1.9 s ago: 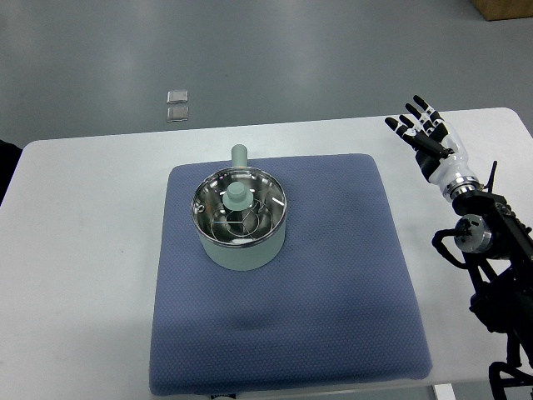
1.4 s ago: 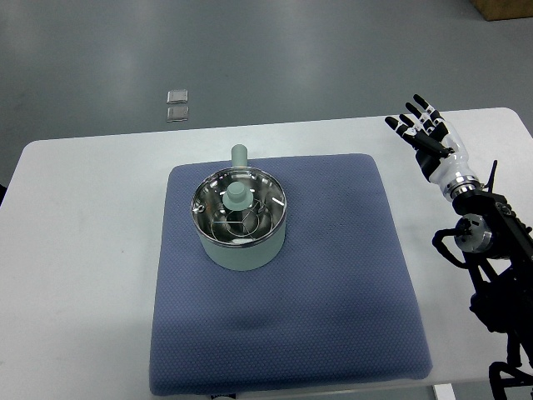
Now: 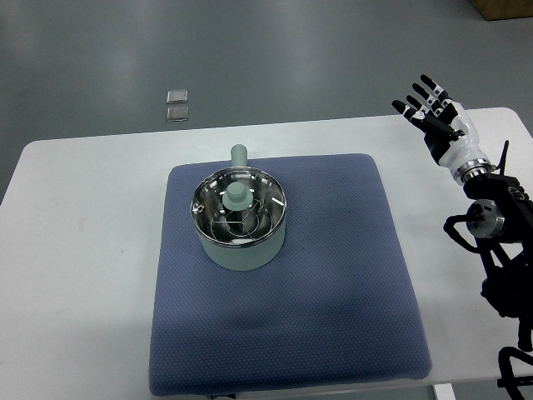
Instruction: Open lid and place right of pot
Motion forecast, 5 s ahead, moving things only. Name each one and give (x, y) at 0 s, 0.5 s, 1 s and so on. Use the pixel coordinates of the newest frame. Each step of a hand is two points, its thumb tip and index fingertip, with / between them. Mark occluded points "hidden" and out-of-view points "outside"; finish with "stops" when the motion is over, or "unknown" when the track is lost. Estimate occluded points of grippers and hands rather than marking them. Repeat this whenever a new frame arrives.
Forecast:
white and black robot hand: (395, 103)/(423, 77) (370, 106)/(395, 71) (329, 102)/(333, 43) (285, 111)/(264, 38) (258, 139)/(213, 74) (258, 163)/(206, 118) (259, 187)/(200, 162) (261, 194)/(210, 176) (260, 195)/(219, 182) (252, 196)/(218, 189) (249, 196)/(217, 189)

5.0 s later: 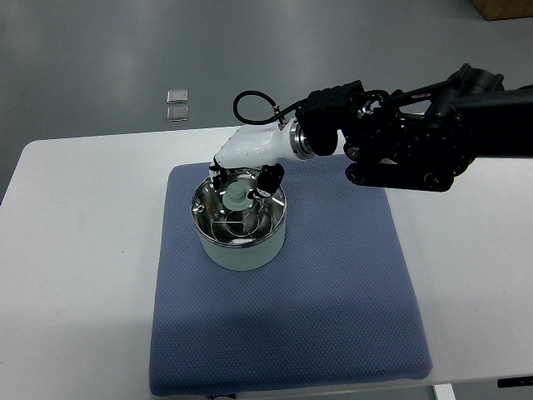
glass lid with green knob: (239, 205) (239, 205) (239, 205) (239, 205) (238, 205) (241, 204) (245, 191) (274, 164) (324, 170) (347, 195) (346, 204)
white and black robot hand: (249, 196)/(217, 189) (245, 198)/(217, 193) (246, 198)/(221, 194) (247, 195)/(223, 193) (245, 198)/(222, 195) (248, 196)/(226, 195) (254, 182)/(233, 180) (284, 156)/(263, 153) (333, 163)/(314, 159) (357, 189)/(339, 184) (366, 186)/(339, 167)

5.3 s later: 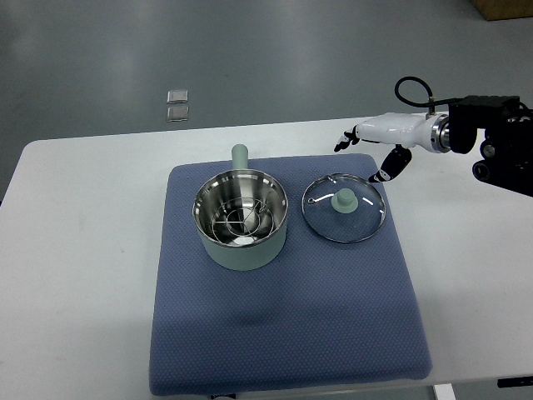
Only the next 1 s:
white and black robot hand: (371, 180)/(336, 150) (364, 107)/(351, 60) (385, 80)/(398, 43)

